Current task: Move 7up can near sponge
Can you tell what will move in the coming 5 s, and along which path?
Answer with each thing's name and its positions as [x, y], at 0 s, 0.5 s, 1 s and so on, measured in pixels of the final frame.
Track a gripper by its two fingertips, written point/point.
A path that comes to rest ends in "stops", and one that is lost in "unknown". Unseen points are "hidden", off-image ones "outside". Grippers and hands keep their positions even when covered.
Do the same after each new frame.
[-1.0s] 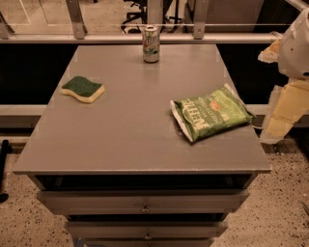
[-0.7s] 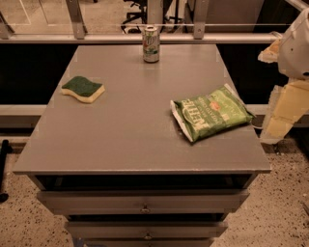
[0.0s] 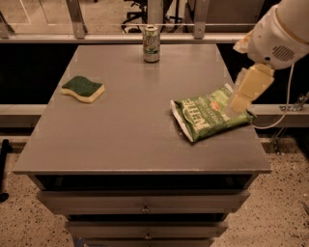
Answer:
robot gripper with yellow fingers: [231, 114]/[235, 48] [219, 106]/[228, 46] [208, 97]/[221, 43] [196, 88]/[212, 40] [178, 76]/[197, 39] [160, 65]/[181, 38] [150, 60]/[168, 37] [144, 56]/[160, 36] [140, 50]/[153, 34] [140, 44]/[148, 34] [139, 41]/[144, 33]

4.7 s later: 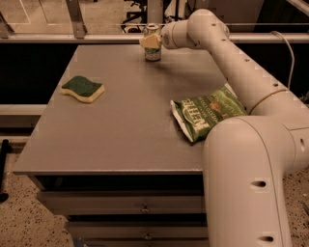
7up can: [153, 42] [150, 40] [147, 38] [142, 41] [129, 53] [116, 64] [104, 72] [94, 78] [92, 80] stops
green and yellow sponge: [83, 89] [83, 89] [83, 89] [83, 89] [83, 89] [81, 89] [74, 90] [69, 91] stops
robot gripper with yellow fingers: [141, 42]/[146, 35] [138, 40]/[143, 32] [136, 37]/[141, 29] [131, 41]/[135, 32] [116, 53]/[120, 42] [103, 64]/[108, 52] [91, 73]/[96, 60] [80, 80]/[86, 66] [77, 83]/[84, 68] [76, 88]/[87, 65] [79, 89]/[96, 57]

